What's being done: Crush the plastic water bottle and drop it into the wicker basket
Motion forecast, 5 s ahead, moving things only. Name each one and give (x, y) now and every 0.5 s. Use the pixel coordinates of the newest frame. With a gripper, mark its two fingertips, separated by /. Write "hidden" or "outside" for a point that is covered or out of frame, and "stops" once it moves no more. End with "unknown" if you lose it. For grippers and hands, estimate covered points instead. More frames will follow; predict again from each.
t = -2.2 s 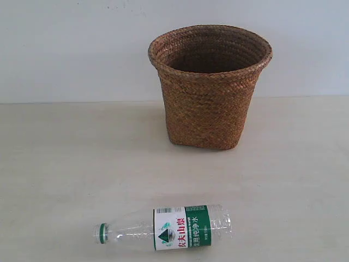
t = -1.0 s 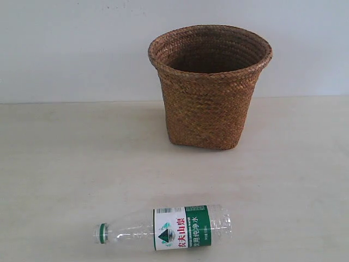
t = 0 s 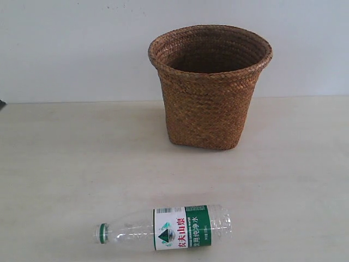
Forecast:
clear plastic water bottle: (165, 228) (174, 230) (184, 232) (193, 234) (205, 242) (209, 244) (207, 240) (198, 233) (181, 217) (170, 203) (169, 209)
robot's left gripper: outside (67, 167)/(67, 172) (102, 193)/(94, 257) (135, 220)/outside (139, 215)/outside (152, 231)/outside (162, 237)/outside (148, 229)/(146, 255) (130, 205)/(129, 228) (125, 199)/(125, 222) (126, 198)/(126, 220)
robot's right gripper: outside outside outside outside outside outside outside outside (283, 60)/(283, 60) (266, 77)/(266, 77) outside

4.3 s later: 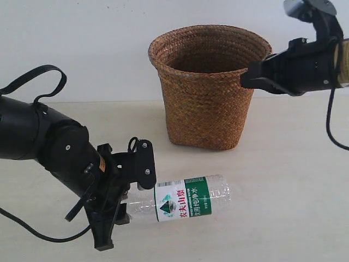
clear plastic water bottle: (170, 200) (169, 206) (169, 212) (168, 217) (170, 217) (170, 215) (169, 213) (167, 212) (167, 211) (169, 211) (172, 212)
robot's left gripper: (124, 200)/(124, 223) (126, 198)/(126, 220) (125, 198)/(126, 220) (122, 215)/(122, 238) (123, 215)/(122, 237) (124, 213)/(123, 236) (124, 213)/(124, 235) (124, 211)/(124, 234) (124, 210)/(124, 232) (125, 194)/(128, 232) (120, 203)/(120, 241)
robot's right gripper: (240, 81)/(240, 81) (331, 78)/(331, 78) (285, 167)/(285, 167) (226, 181)/(226, 181) (214, 191)/(214, 191) (207, 203)/(207, 203) (199, 210)/(199, 210) (197, 215)/(197, 215) (196, 214)/(196, 214) (200, 216)/(200, 216) (208, 218)/(208, 218)

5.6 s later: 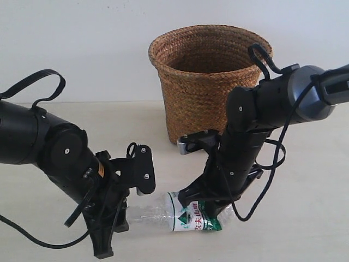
clear plastic water bottle: (176, 213) (181, 212) (186, 210) (187, 214) (186, 217) (185, 218) (188, 215) (191, 211) (200, 164) (205, 106) (203, 1)
robot's left gripper: (123, 208)/(123, 228) (126, 203)/(127, 223) (134, 207)/(136, 228) (135, 219)/(137, 240) (136, 220)/(138, 240) (136, 220)/(138, 240) (136, 221)/(137, 241) (137, 214)/(139, 235) (139, 175)/(143, 196) (135, 139)/(141, 161) (160, 2)/(175, 18)
robot's right gripper: (215, 220)/(215, 220) (207, 216)/(207, 216) (189, 202)/(189, 202) (186, 204)/(186, 204) (185, 217)/(185, 217) (182, 226)/(182, 226) (187, 203)/(187, 203) (223, 163)/(223, 163) (306, 182)/(306, 182) (346, 188)/(346, 188) outside

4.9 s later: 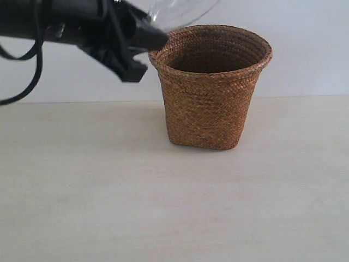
robot's left gripper: (151, 24)/(165, 43) outside/(202, 7) (172, 2)/(195, 10) (33, 5)/(36, 5) outside outside outside outside outside stops

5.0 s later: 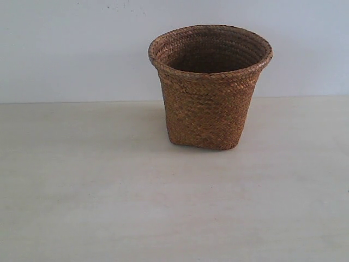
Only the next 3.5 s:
robot's right gripper: (348, 191)/(348, 191) outside outside outside outside stops

